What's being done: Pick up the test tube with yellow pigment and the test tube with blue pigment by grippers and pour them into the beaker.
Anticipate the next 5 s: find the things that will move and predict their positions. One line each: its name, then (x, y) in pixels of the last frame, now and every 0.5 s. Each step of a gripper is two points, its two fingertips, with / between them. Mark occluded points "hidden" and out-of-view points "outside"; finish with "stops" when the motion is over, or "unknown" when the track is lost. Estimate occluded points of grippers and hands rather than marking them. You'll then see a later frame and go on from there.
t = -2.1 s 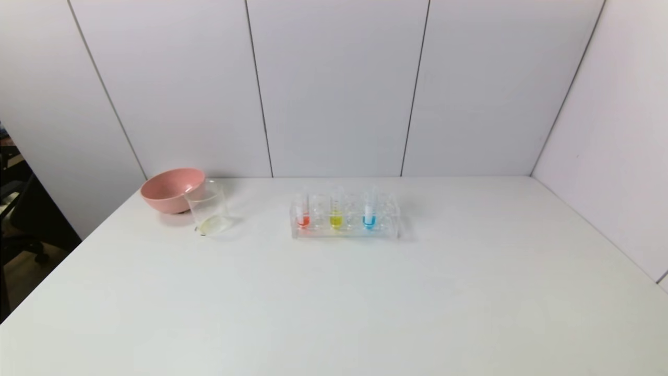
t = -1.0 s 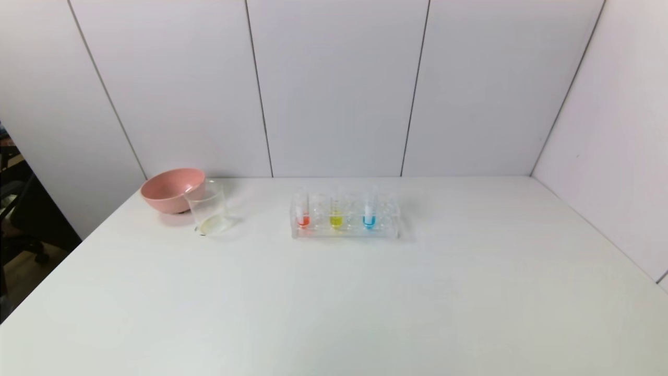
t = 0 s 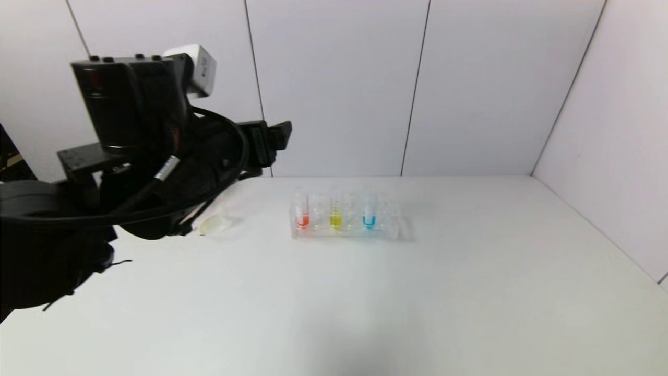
robot's left gripper: (218, 122)/(279, 114) (280, 162)/(336, 156) (307, 189)/(358, 185) (313, 195)/(360, 192) (313, 196)/(357, 195) (312, 196)/(355, 195) (310, 197)/(352, 196) (311, 194)/(352, 193) (309, 189)/(349, 187) (309, 187)/(347, 185) (308, 186)/(345, 184)

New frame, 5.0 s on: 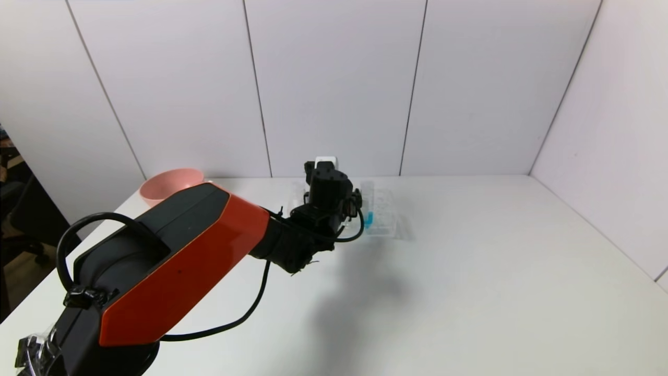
test tube with yellow pigment: hidden (335, 207) hidden hidden hidden hidden hidden (283, 130) (187, 131) (121, 134) (99, 153)
robot's left gripper: (308, 186)/(345, 184) (313, 185)/(334, 183) (320, 185)/(331, 184) (319, 183)/(331, 182) (319, 170)/(332, 170) (328, 158)/(341, 158) (328, 142)/(343, 142) (269, 108)/(285, 108) (178, 107)/(194, 106) (111, 113)/(128, 111) (98, 132)/(114, 131)

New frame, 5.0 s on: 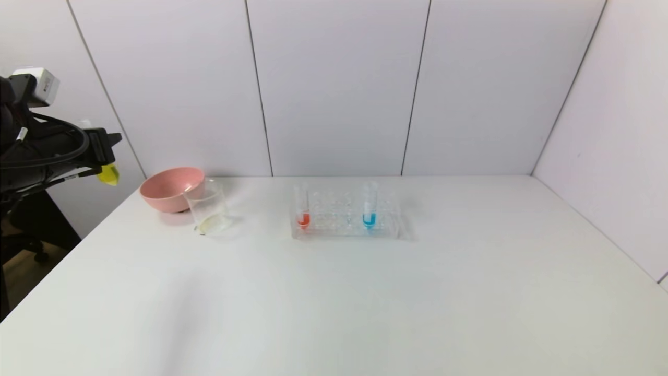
test tube with yellow pigment: (99, 153) (105, 151) (127, 157) (139, 151) (138, 150) (142, 152) (146, 154) (153, 155) (154, 157) (156, 159) (157, 162)
robot's left gripper: (98, 132)/(114, 131) (109, 129)/(124, 132) (139, 138)/(151, 144) (152, 136)/(161, 146) (157, 137)/(162, 150) (164, 146)/(165, 159) (161, 152)/(161, 165) (170, 151)/(169, 163) (175, 153)/(174, 166) (173, 157)/(172, 169) (170, 159)/(167, 171)

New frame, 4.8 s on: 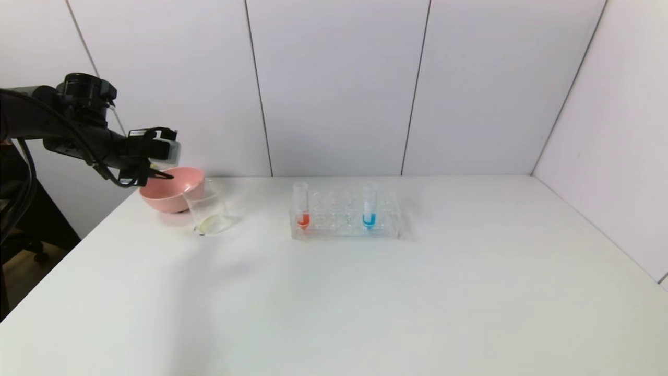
test tube with yellow pigment: (158, 160) (155, 166) (152, 171) (150, 174) (152, 173) (154, 173) (157, 174) (161, 175) stops
robot's left gripper: (171, 158)/(169, 170) (167, 168)/(164, 180) (166, 173)/(163, 186) (164, 175)/(161, 187) (164, 175)/(161, 187) (164, 172)/(161, 185) (167, 174)/(164, 186) (173, 175)/(170, 188) stops

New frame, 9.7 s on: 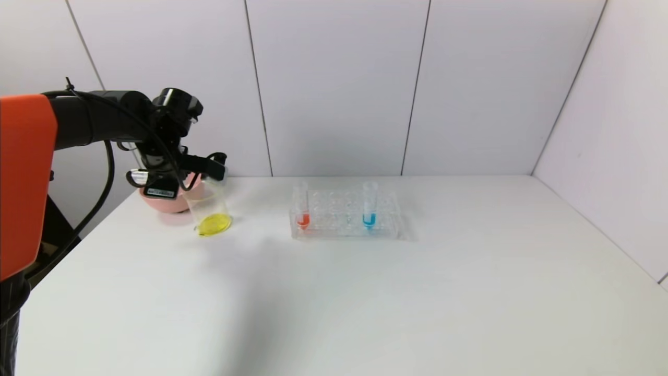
test tube with yellow pigment: (165, 175) (164, 168) (162, 162) (152, 162) (143, 163) (150, 166) (172, 173) (183, 179) (178, 183) stops
robot's left gripper: (172, 172)/(170, 184) (174, 170)/(171, 182) (178, 161)/(182, 172) (148, 138)/(152, 144) (153, 145)/(157, 149) (161, 153)/(168, 156) (175, 158)/(182, 161) (171, 155)/(190, 163) (150, 127)/(181, 137) (67, 71)/(130, 87) (49, 4)/(132, 9)

